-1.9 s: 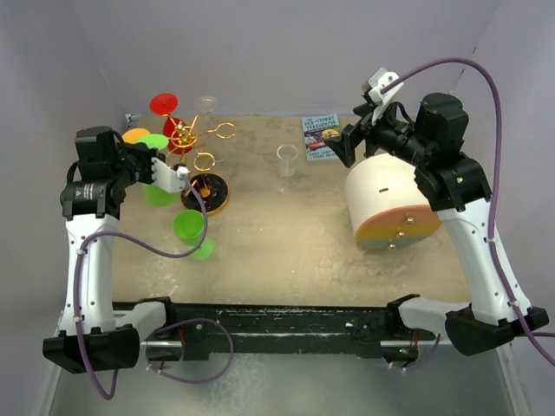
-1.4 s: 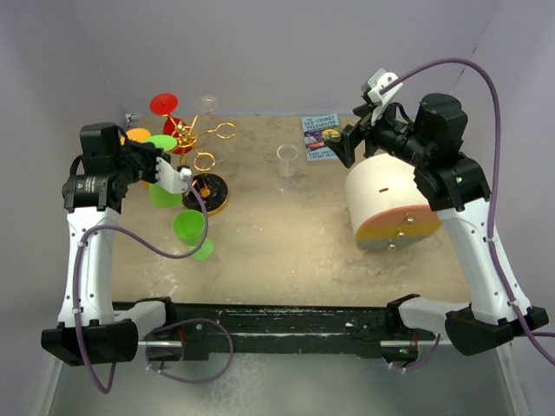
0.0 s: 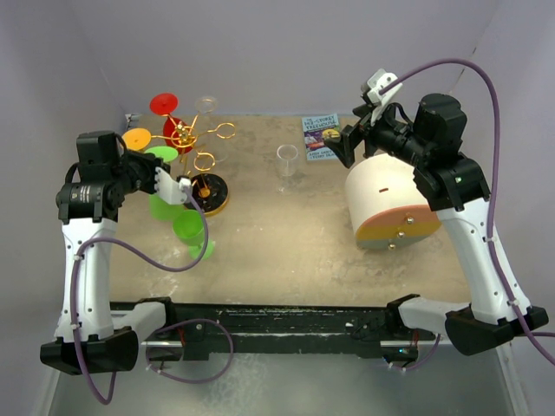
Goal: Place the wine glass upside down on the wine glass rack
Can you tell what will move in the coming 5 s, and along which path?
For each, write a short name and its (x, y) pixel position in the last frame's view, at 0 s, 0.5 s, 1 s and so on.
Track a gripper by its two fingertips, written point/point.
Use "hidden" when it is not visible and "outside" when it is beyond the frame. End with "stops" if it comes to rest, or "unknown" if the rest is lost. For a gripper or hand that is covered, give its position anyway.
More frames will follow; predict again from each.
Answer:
robot's left gripper: (155, 156)/(155, 156) (155, 158)/(155, 158) (154, 157)/(154, 157) (152, 158)/(152, 158) (153, 160)/(153, 160) (153, 163)/(153, 165) (152, 161)/(150, 169) (151, 167)/(148, 183) (146, 155)/(145, 176) (159, 156)/(171, 179) (168, 168)/(181, 186)

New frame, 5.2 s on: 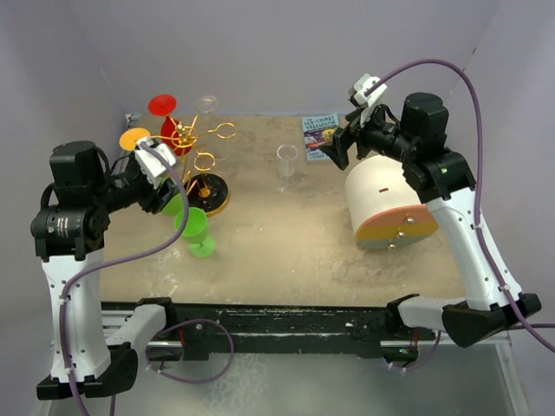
green wine glass: (195, 230) (196, 230) (196, 231) (200, 232) (217, 232) (249, 182) (246, 128) (243, 107) (246, 108) (248, 110) (255, 109)
robot's left gripper: (171, 168)/(184, 186) (201, 213)/(206, 230) (201, 235)/(203, 248) (202, 246)/(202, 246) (220, 244)/(220, 244) (241, 201)/(241, 201) (239, 140)/(239, 140) (239, 127)/(239, 127) (241, 126)/(241, 126) (242, 128)/(242, 128) (238, 122)/(244, 134)
robot's right gripper: (320, 145)/(345, 117) (320, 145)/(345, 117) (320, 145)/(345, 117) (320, 145)/(344, 117) (319, 146)/(342, 118) (311, 164)/(326, 132) (310, 144)/(327, 115) (290, 124)/(306, 107) (286, 113)/(294, 106) (281, 111)/(283, 110) (290, 104)/(290, 104)

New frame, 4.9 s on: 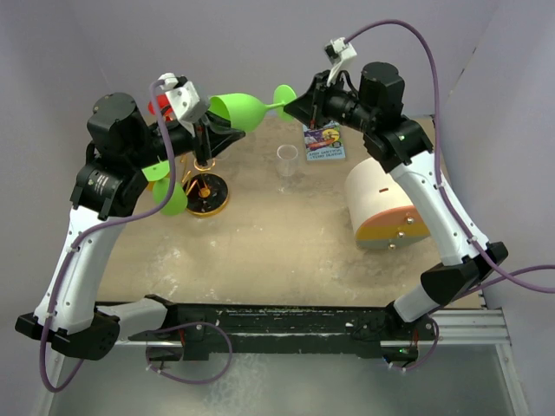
green wine glass: (249, 110) (272, 107) (272, 149) (262, 177) (248, 180) (234, 167) (224, 162) (216, 159) (211, 157) (212, 155) (218, 154)
robot's left gripper: (242, 126)/(244, 130) (211, 119)/(231, 148) (155, 115)/(193, 144) (118, 111)/(163, 129) (106, 113)/(152, 126) (101, 113)/(147, 125) stops
robot's right gripper: (286, 106)/(286, 106) (312, 94)/(312, 93) (310, 124)/(310, 123) (279, 142)/(279, 142) (251, 148)/(251, 148) (237, 135)/(237, 135) (225, 130)/(225, 130) (215, 129)/(215, 129) (212, 129)/(212, 129) (215, 125)/(215, 125) (221, 125)/(221, 124)

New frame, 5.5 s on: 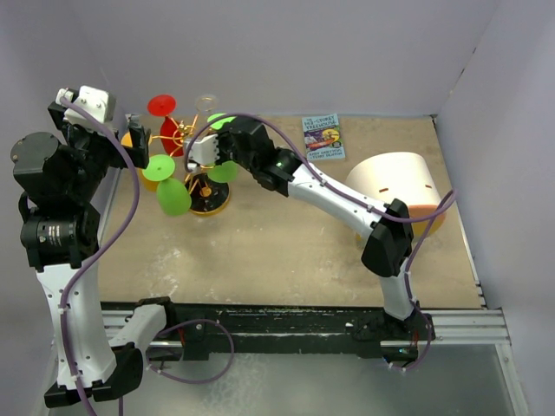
green wine glass: (223, 153) (225, 148) (231, 152) (234, 153) (236, 150) stops
robot's left gripper: (102, 115)/(148, 128) (102, 115)/(148, 128) (102, 116)/(148, 128) (103, 116)/(149, 129) (104, 117)/(150, 130) (105, 118)/(151, 131) (111, 118)/(154, 130) (113, 118)/(156, 132) (146, 131)/(180, 151) (154, 133)/(186, 154) (157, 135)/(188, 157)
robot's right gripper: (225, 125)/(224, 125) (228, 119)/(228, 119) (235, 122)/(235, 122) (237, 123)/(237, 122) (239, 126)/(239, 120) (246, 134)/(246, 115) (270, 139)/(274, 114) (291, 142)/(306, 121) (295, 139)/(310, 128) (292, 148)/(304, 141) (292, 150)/(297, 147)

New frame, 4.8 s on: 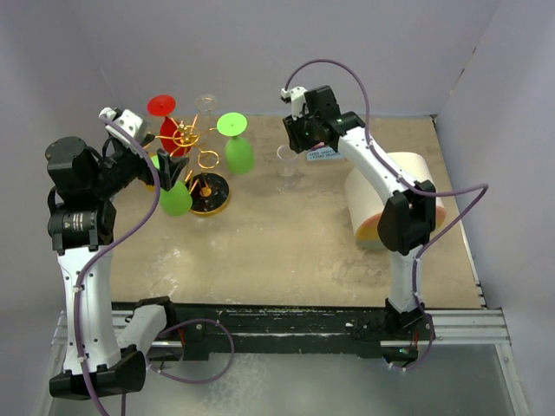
clear wine glass: (287, 166) (290, 166) (309, 145) (325, 123) (325, 114) (320, 116) (316, 120) (316, 121) (309, 126) (301, 125) (286, 132)
robot's left gripper: (156, 135)/(187, 156) (159, 136)/(189, 157) (176, 135)/(203, 156) (219, 117)/(243, 142) (256, 110)/(274, 128) (273, 118)/(285, 128) (283, 127)/(287, 131) (285, 127)/(285, 128) (276, 127)/(277, 127) (262, 120)/(263, 120) (242, 116)/(243, 117)
robot's right gripper: (291, 147)/(299, 142) (296, 150)/(298, 149) (320, 126)/(322, 124) (349, 108)/(351, 106) (350, 96)/(352, 95) (340, 103)/(342, 101) (337, 104)/(339, 102) (336, 106)/(338, 104) (328, 118)/(342, 103) (334, 124)/(361, 92) (359, 122)/(393, 90)

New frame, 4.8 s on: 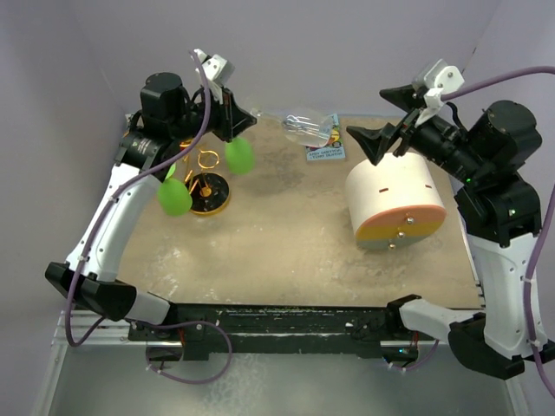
clear wine glass: (297, 125) (275, 152) (252, 185) (224, 194) (206, 192) (207, 182) (208, 174) (209, 173) (213, 178) (218, 183) (223, 189)
robot's left gripper: (255, 117)/(256, 117) (240, 126)/(241, 127) (216, 153)/(217, 154) (200, 161)/(200, 163) (186, 157)/(186, 159) (185, 148)/(186, 149) (187, 142)/(187, 143) (190, 139)/(191, 140) (198, 143)/(198, 144) (203, 151)/(203, 153) (206, 155)/(206, 157)
robot's right gripper: (349, 125)/(380, 91) (360, 121)/(393, 90) (354, 119)/(387, 91) (353, 121)/(385, 93) (354, 121)/(385, 93) (354, 122)/(385, 94) stops

